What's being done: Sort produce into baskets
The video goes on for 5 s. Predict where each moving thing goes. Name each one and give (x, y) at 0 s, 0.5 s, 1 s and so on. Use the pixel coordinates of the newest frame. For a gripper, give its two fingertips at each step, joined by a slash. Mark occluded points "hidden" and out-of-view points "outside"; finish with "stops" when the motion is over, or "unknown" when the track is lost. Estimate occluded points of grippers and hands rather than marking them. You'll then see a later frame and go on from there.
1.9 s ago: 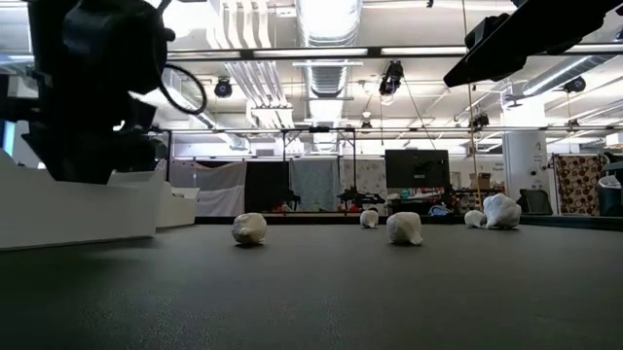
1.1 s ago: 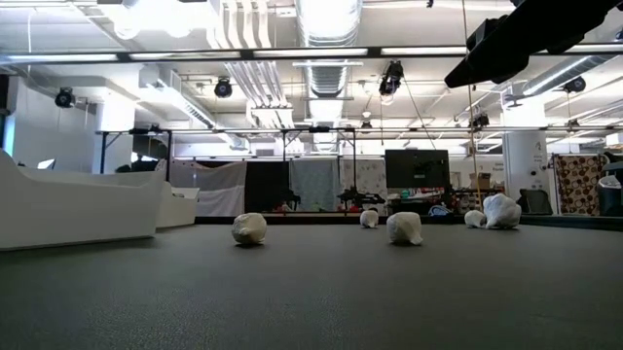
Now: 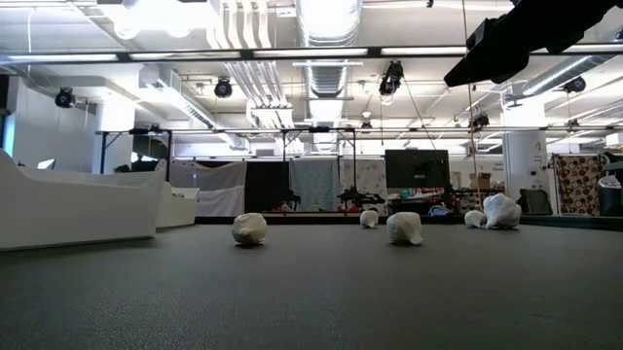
small garlic bulb: (249, 228) (249, 228) (249, 228) (249, 228) (249, 228) (249, 228) (247, 228) (241, 226) (236, 225) (210, 168) (182, 119)
left gripper: outside outside outside (90, 205)/(105, 205) (133, 192)/(151, 189) (205, 170)/(228, 163) (244, 168)/(271, 161) (235, 194)/(261, 193) (226, 219)/(251, 225) (202, 169)/(220, 175) (175, 122)/(187, 127)

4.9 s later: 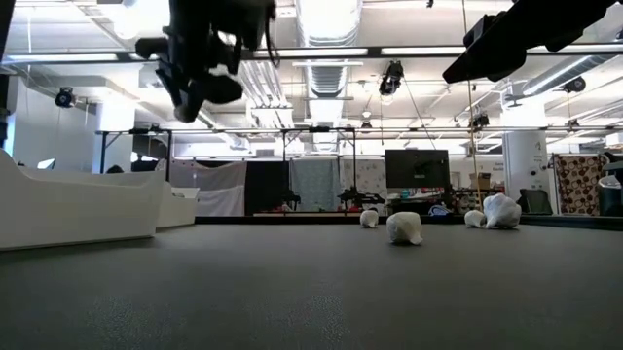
small garlic bulb: (186, 111) (166, 153) hidden hidden hidden hidden hidden hidden hidden hidden hidden
left gripper: (179, 114)/(191, 119) (160, 157)/(172, 160) (148, 194)/(163, 198) (153, 169)/(168, 180) (223, 159)/(250, 162) (336, 159)/(382, 143) (400, 210)/(455, 207) (396, 232)/(436, 237) (399, 226)/(421, 231) (373, 174)/(392, 180) (275, 110)/(291, 116)
right gripper: (442, 75)/(449, 84) (446, 83)/(452, 88) (451, 89)/(456, 96) (450, 90)/(456, 98) stops

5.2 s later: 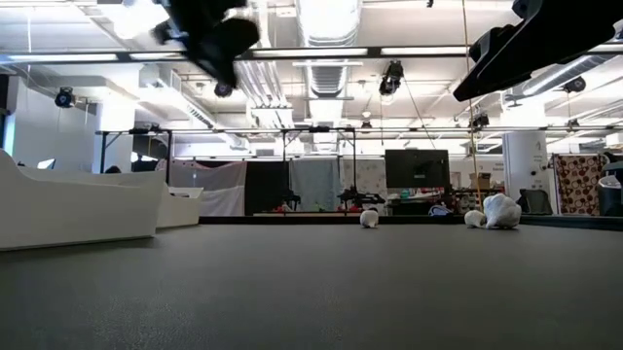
left gripper: (222, 83)/(236, 88) (165, 157)/(178, 162) (144, 194)/(158, 196) (134, 194)/(160, 198) (137, 135)/(160, 135) outside outside outside outside outside outside
right gripper: (453, 93)/(458, 101) (453, 93)/(458, 101) (453, 93)/(458, 101) (453, 94)/(458, 102) (453, 94)/(458, 102) (447, 84)/(452, 91) (497, 51)/(505, 55) outside outside outside outside

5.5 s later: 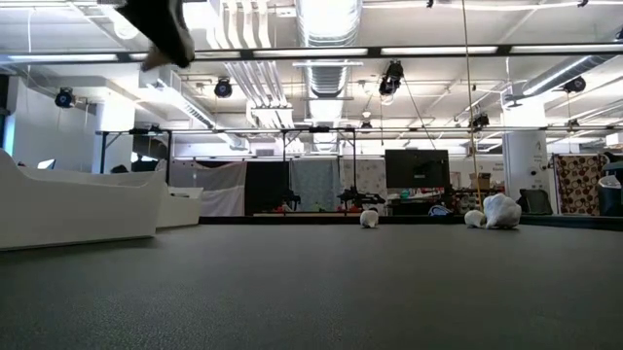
tan ginger root: (164, 55) (173, 110) (161, 149) hidden hidden hidden hidden hidden hidden hidden hidden
left gripper: (183, 68)/(192, 59) (185, 120)/(194, 116) (163, 174)/(176, 177) (158, 199)/(175, 201) (148, 186)/(175, 187) (100, 104)/(118, 102) outside outside outside outside (161, 74)/(172, 62)
right gripper: outside (427, 122)/(459, 155) (414, 208)/(447, 229) (411, 204)/(430, 229) (422, 198)/(440, 219) (425, 200)/(444, 219) (406, 194)/(425, 208) (385, 184)/(403, 198) stops

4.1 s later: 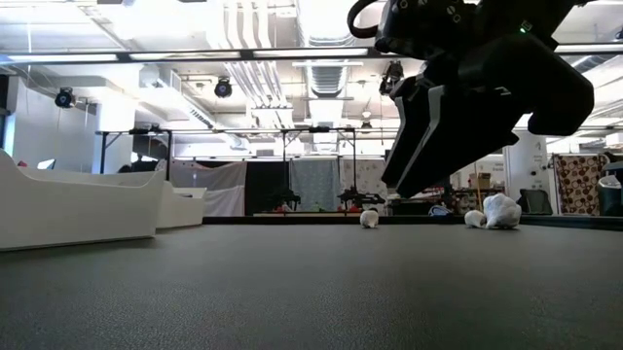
large garlic bulb: (501, 212) (501, 212) (501, 212) (501, 212) (501, 212) (501, 212) (501, 212) (501, 212) (505, 212) (505, 212) (451, 207)
left gripper: outside outside (161, 74)/(172, 62) (160, 137)/(174, 132) (156, 196)/(175, 199) (158, 167)/(186, 167) (203, 95)/(226, 84) outside outside outside outside
right gripper: (384, 184)/(401, 197) (383, 184)/(401, 197) (383, 184)/(401, 197) (386, 187)/(404, 200) (393, 192)/(410, 205) (399, 192)/(420, 209) (401, 163)/(424, 174) (457, 183)/(476, 181) (486, 203)/(505, 195) (490, 212)/(510, 204) (439, 206)/(458, 199)

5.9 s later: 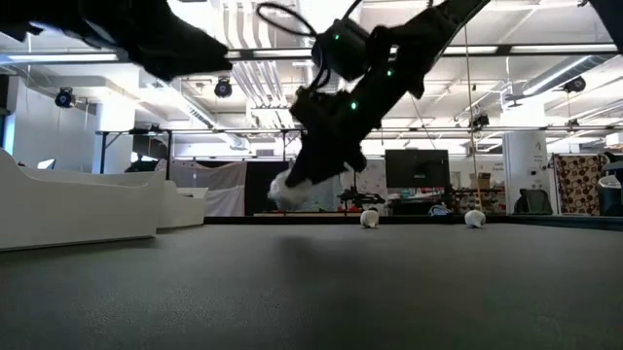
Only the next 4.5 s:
large garlic bulb: (290, 191) (289, 207) (287, 211) (286, 213) (284, 212) (280, 213) (249, 192) (200, 155) (170, 133) hidden
left gripper: (232, 68)/(228, 51) (247, 117)/(257, 103) (265, 162)/(287, 154) (278, 196)/(310, 192) (276, 209)/(306, 211) (275, 216)/(307, 222) (244, 198)/(276, 204) (191, 164)/(218, 171) (155, 158)/(178, 166) (145, 195)/(166, 203)
right gripper: (289, 187)/(300, 182) (305, 193)/(323, 192) (335, 180)/(355, 183) (355, 171)/(377, 176) (358, 169)/(380, 173) (359, 169)/(380, 173) (367, 173)/(384, 178) (379, 180)/(391, 186) (387, 185)/(394, 192) (387, 186)/(395, 192)

